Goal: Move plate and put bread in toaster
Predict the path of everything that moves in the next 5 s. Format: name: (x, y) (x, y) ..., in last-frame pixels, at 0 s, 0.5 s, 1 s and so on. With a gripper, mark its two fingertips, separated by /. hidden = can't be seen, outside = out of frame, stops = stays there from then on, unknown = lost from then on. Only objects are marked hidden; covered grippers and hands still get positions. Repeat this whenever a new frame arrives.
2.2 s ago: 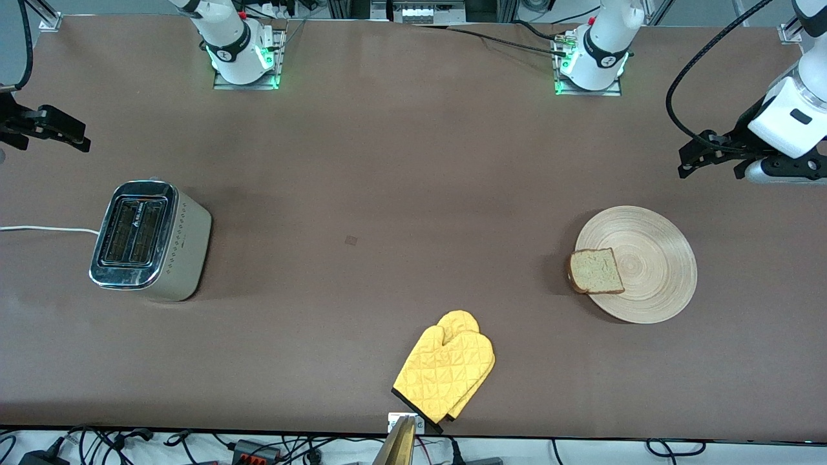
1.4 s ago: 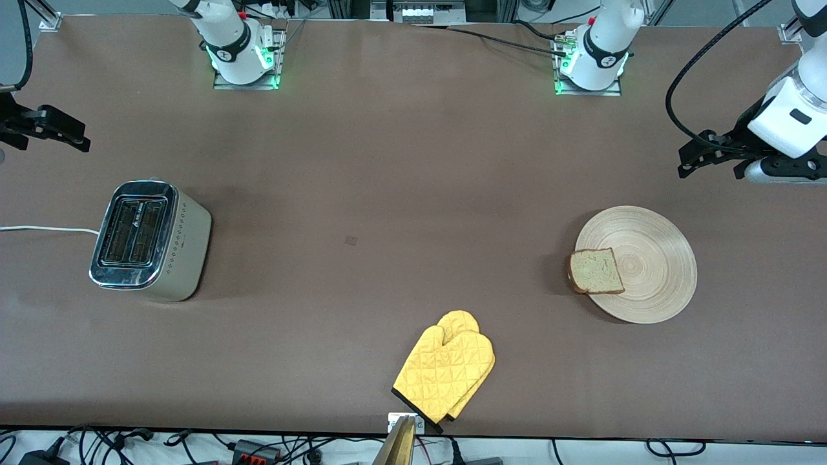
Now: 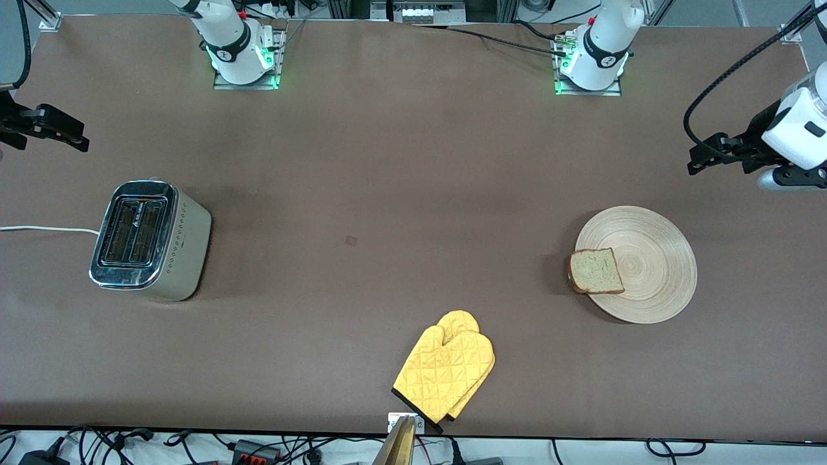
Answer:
round wooden plate: (636, 264) (636, 264) (636, 264) (636, 264) (636, 264) (636, 264) (635, 263) (627, 263) (591, 264) (532, 264) (477, 257)
slice of bread: (596, 271) (596, 271) (596, 271) (596, 271) (596, 271) (596, 271) (593, 266) (578, 246) (545, 247) (486, 253) (430, 258)
robot's left gripper: (692, 170)/(741, 169) (715, 185)/(761, 182) (749, 197)/(776, 196) (722, 232)/(724, 236) (692, 252)/(690, 256) (682, 255)/(682, 259) (672, 256)/(672, 257) (670, 257)/(669, 258) (632, 260)/(631, 260) (565, 253)/(565, 253) (518, 242)/(518, 242)

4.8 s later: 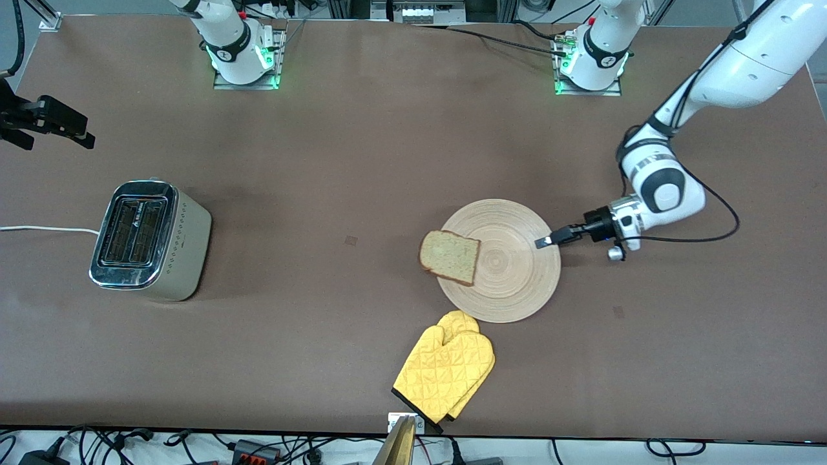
round wooden plate: (499, 260) (442, 253) (410, 243) (399, 243) stops
slice of bread: (450, 257) (397, 259) (364, 250) (356, 249) stops
robot's left gripper: (538, 246)/(538, 246) (477, 232)/(478, 232) (444, 222)/(445, 222) (435, 222)/(436, 223) (442, 227)/(451, 230) (470, 239)/(485, 249) (496, 249)/(509, 263) (524, 253)/(530, 268) (566, 252)/(572, 266) (621, 232)/(634, 247) (671, 209)/(706, 222)
robot's right gripper: (35, 143)/(89, 143) (35, 143)/(90, 143) (35, 143)/(90, 143) (35, 144)/(90, 144) (39, 144)/(93, 144) (47, 146)/(99, 146) (89, 163)/(135, 161) (146, 185)/(182, 182) (221, 208)/(252, 206) (258, 211)/(288, 210) (276, 224)/(305, 224)

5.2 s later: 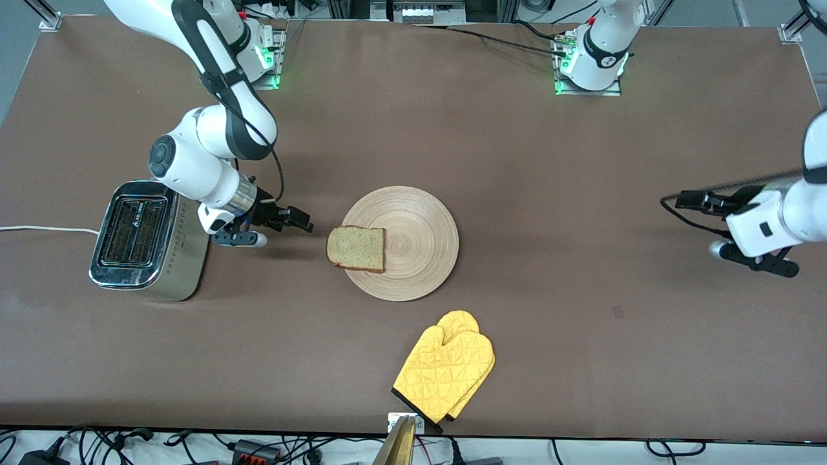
slice of bread: (357, 248) (357, 248) (357, 248) (357, 248) (357, 248) (357, 248) (359, 249) (363, 251) (363, 251) (357, 255) (301, 238)
robot's left gripper: (680, 202)/(722, 214) (690, 174)/(745, 184) (689, 183)/(742, 188) (690, 173)/(743, 177) (692, 170)/(746, 173) stops
robot's right gripper: (283, 227)/(311, 229) (306, 234)/(332, 238) (315, 238)/(340, 242) (319, 241)/(344, 245) (324, 244)/(347, 247) (331, 247)/(350, 250) (331, 249)/(350, 251) (336, 250)/(347, 252) (338, 252)/(345, 253) (339, 257)/(341, 257) (277, 244)/(279, 244)

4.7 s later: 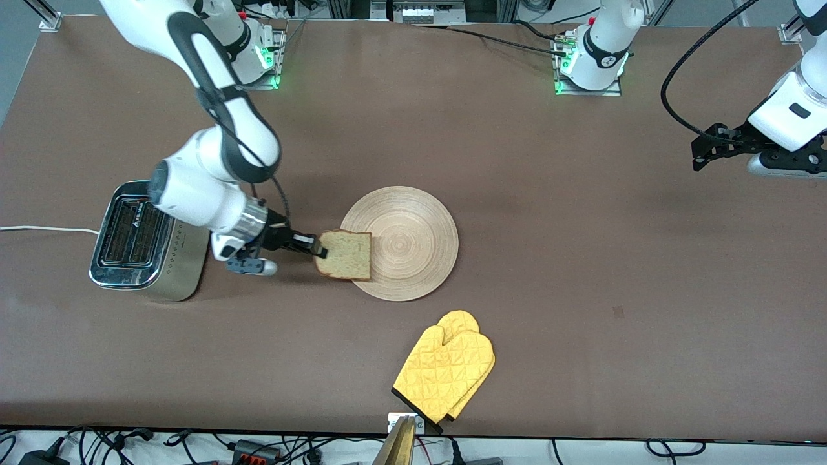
slice of bread: (344, 254) (259, 223) (160, 198) (118, 201) (116, 215) (123, 237) (125, 241) (127, 240) (130, 238) stops
robot's right gripper: (323, 255)/(326, 256) (234, 227)/(237, 227) (139, 199)/(144, 199) (89, 202)/(94, 202) (92, 216)/(97, 216) (103, 244)/(108, 243) (107, 249)/(112, 249) (108, 244)/(112, 244) (100, 242)/(119, 242) (71, 214)/(126, 218) (95, 205)/(143, 208)

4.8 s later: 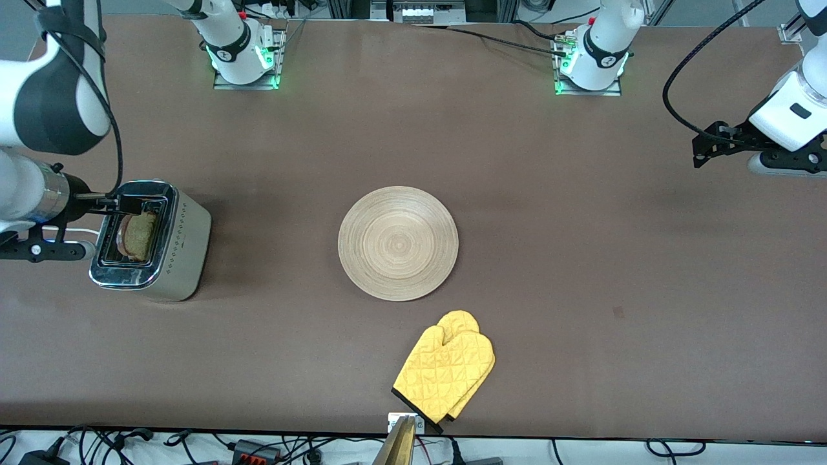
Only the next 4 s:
robot's right gripper: (83, 204)/(134, 208) (103, 206)/(150, 207) (112, 211)/(153, 213) (69, 201)/(113, 208) (74, 202)/(123, 205) (69, 204)/(120, 206) (69, 201)/(118, 208) (86, 203)/(133, 209) (83, 203)/(130, 209)

